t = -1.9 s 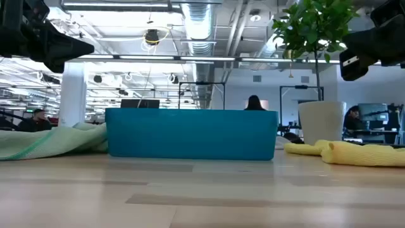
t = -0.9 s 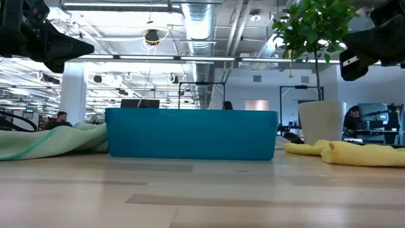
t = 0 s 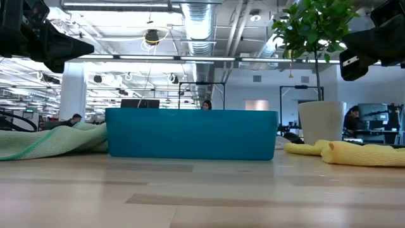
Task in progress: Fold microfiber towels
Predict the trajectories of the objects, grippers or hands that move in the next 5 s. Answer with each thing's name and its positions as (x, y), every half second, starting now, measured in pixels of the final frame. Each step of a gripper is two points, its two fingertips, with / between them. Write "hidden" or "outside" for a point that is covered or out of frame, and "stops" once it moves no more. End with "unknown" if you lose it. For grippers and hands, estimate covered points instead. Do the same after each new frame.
robot's right gripper: (347, 39)/(343, 41) (347, 39)/(343, 41) outside outside outside outside outside (307, 22)/(306, 25) (284, 65)/(283, 69) (275, 104)/(271, 102) (270, 119)/(263, 113)

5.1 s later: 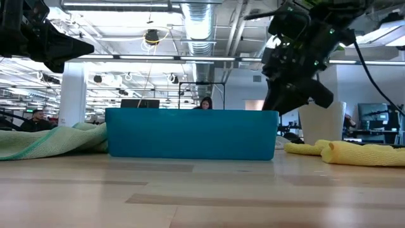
gray microfiber towel: (248, 141) (248, 141) (248, 141) (249, 135) (251, 126) (251, 122) (251, 119) stops
robot's left gripper: (94, 49)/(94, 49) (94, 49)/(94, 49) (94, 49)/(94, 49) (94, 49)/(94, 49) (94, 49)/(94, 49) (94, 49)/(94, 49) (95, 44)/(95, 44) (97, 34)/(97, 34) (121, 22)/(121, 22) (162, 61)/(162, 61) (180, 80)/(181, 80)
robot's right gripper: (269, 119)/(262, 113) (267, 130)/(262, 123) (265, 131)/(262, 126) (264, 120)/(263, 120) (260, 71)/(260, 71) (261, 65)/(261, 64) stops

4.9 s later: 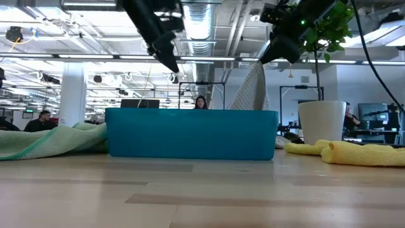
robot's left gripper: (179, 74)/(179, 74) (188, 95)/(187, 96) (197, 108)/(196, 108) (208, 108)/(207, 109) (214, 108)/(213, 109) (228, 97)/(228, 97) (238, 92)/(237, 93) (234, 96)/(231, 96) (231, 102)/(228, 103) (230, 102)/(229, 103) (225, 104)/(225, 104)
robot's right gripper: (260, 63)/(260, 63) (260, 63)/(260, 63) (256, 64)/(256, 63) (256, 64)/(256, 63) (256, 63)/(255, 62) (253, 61)/(253, 61) (253, 61)/(253, 61) (255, 62)/(255, 62) (254, 62)/(254, 62) (251, 59)/(251, 59) (252, 59)/(252, 59)

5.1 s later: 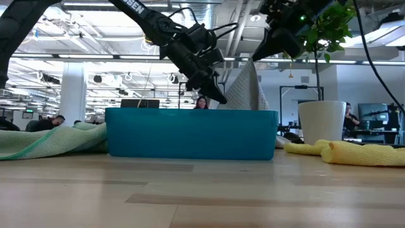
gray microfiber towel: (244, 115) (232, 110) (216, 100) (212, 88) (205, 84) (211, 93) (222, 105) (228, 110) (230, 111) (232, 118) (234, 131)
robot's left gripper: (224, 102)/(224, 102) (215, 82)/(215, 82) (205, 62)/(205, 62) (196, 39)/(196, 39) (196, 28)/(196, 28) (198, 48)/(198, 48) (208, 84)/(208, 84) (213, 88)/(213, 88) (211, 93)/(211, 93) (212, 92)/(212, 92) (210, 95)/(210, 94)
robot's right gripper: (252, 60)/(252, 60) (253, 60)/(253, 60) (253, 51)/(253, 51) (252, 35)/(252, 34) (251, 25)/(251, 24) (252, 38)/(252, 38) (262, 57)/(262, 57) (275, 69)/(275, 69) (277, 73)/(277, 73) (281, 74)/(281, 74) (283, 75)/(279, 74)

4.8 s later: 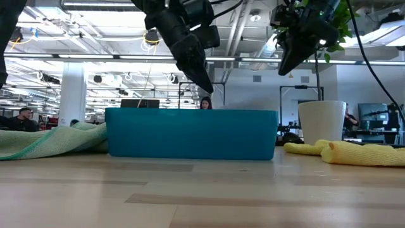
gray microfiber towel: (233, 127) (237, 136) (237, 136) (237, 136) (237, 136) (236, 136) (232, 132) (218, 123) (210, 117) (203, 111) (200, 107)
robot's left gripper: (212, 93)/(211, 92) (199, 100)/(200, 99) (189, 133)/(191, 132) (187, 136)/(189, 136) (188, 143)/(190, 143) (193, 134)/(193, 134) (197, 121)/(197, 121) (194, 93)/(194, 93) (182, 85)/(183, 85) (173, 70)/(173, 70) (168, 64)/(168, 64)
robot's right gripper: (282, 75)/(280, 74) (282, 74)/(278, 74) (280, 73)/(277, 73) (280, 73)/(277, 73) (280, 73)/(277, 73) (279, 75)/(277, 75) (279, 76)/(277, 76) (278, 75)/(276, 75) (278, 74)/(275, 73) (278, 63)/(274, 63) (274, 79)/(271, 78)

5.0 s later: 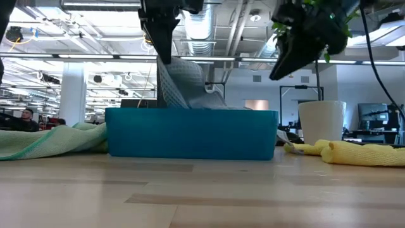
gray microfiber towel: (200, 107) (201, 107) (201, 107) (204, 106) (209, 105) (210, 101) (212, 98) (213, 94) (208, 97) (204, 100) (204, 104)
robot's left gripper: (168, 64)/(168, 64) (170, 63)/(170, 63) (172, 63)/(172, 63) (172, 63)/(172, 63) (175, 60)/(175, 61) (165, 47)/(165, 48) (169, 58)/(170, 58) (178, 44)/(179, 45) (162, 54)/(162, 54) (155, 54)/(155, 55) (148, 55)/(148, 55)
robot's right gripper: (274, 79)/(271, 78) (278, 104)/(274, 103) (272, 132)/(270, 128) (270, 126)/(269, 124) (257, 81)/(257, 81) (261, 61)/(261, 61) (264, 49)/(264, 49) (262, 37)/(262, 37) (259, 49)/(259, 49) (266, 61)/(266, 61) (271, 67)/(271, 67)

